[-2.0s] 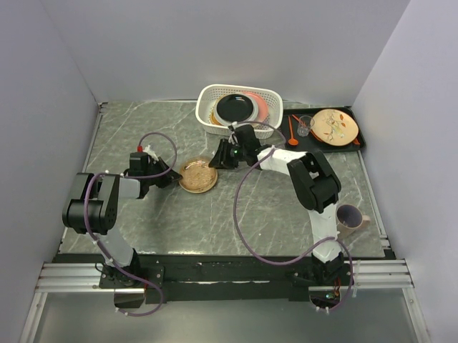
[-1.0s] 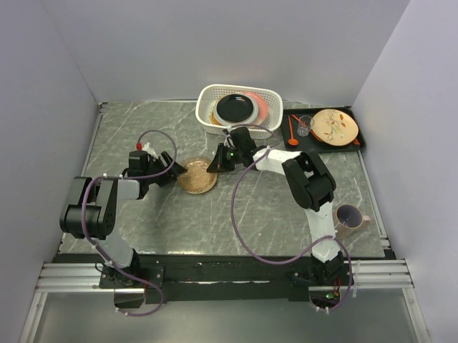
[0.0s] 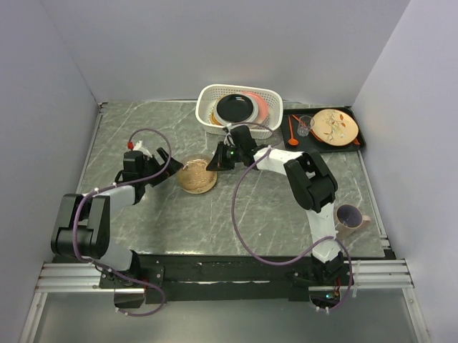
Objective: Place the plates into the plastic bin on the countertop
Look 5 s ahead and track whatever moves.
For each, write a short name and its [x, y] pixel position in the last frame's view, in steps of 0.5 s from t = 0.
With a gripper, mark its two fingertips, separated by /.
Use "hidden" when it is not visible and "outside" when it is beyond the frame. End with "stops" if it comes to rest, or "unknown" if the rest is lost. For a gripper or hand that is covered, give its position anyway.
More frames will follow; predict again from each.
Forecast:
clear glass plate: [197, 171] [200, 157] [212, 128] [222, 111] [231, 97] [233, 99] [234, 102] [235, 105] stops
robot's right gripper: [207, 169]/[207, 169] [214, 155]/[214, 155] [225, 128]/[225, 128] [238, 105]/[238, 105] [244, 98]/[244, 98] [245, 100]/[245, 100] [247, 103]/[247, 103] [247, 104]/[247, 104] [244, 105]/[249, 110] [247, 100]/[258, 107] [251, 121]/[264, 128]

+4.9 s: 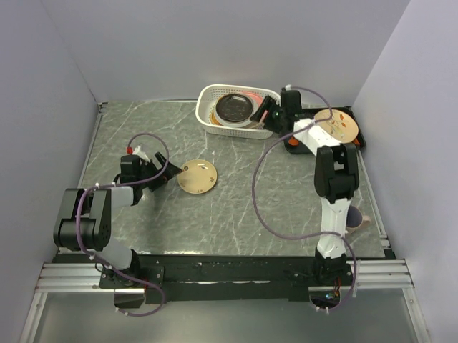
small beige patterned plate: [198, 177] [198, 177] [198, 177] [198, 177] [197, 177] [197, 177] [197, 177] [201, 168] [207, 153] [215, 134] [223, 105]
robot's right gripper: [251, 119]/[264, 126] [226, 145]/[239, 150] [221, 158]/[233, 162] [216, 166]/[225, 169] [210, 170]/[216, 171] [212, 173]/[212, 173] [212, 173]/[212, 173] [213, 172]/[213, 172] [220, 158]/[220, 158] [232, 134]/[232, 134] [241, 107]/[241, 107]

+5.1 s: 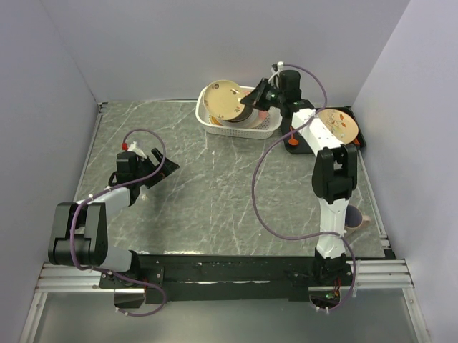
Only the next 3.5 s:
small beige patterned plate: [224, 100] [230, 94] [233, 97] [235, 101] [235, 104] stops
robot's right gripper: [242, 102]/[242, 102] [248, 97]/[248, 97] [250, 103]/[250, 103] [251, 104]/[251, 104] [251, 108]/[251, 108] [246, 104]/[255, 112] [255, 94]/[267, 103] [259, 117]/[274, 126]

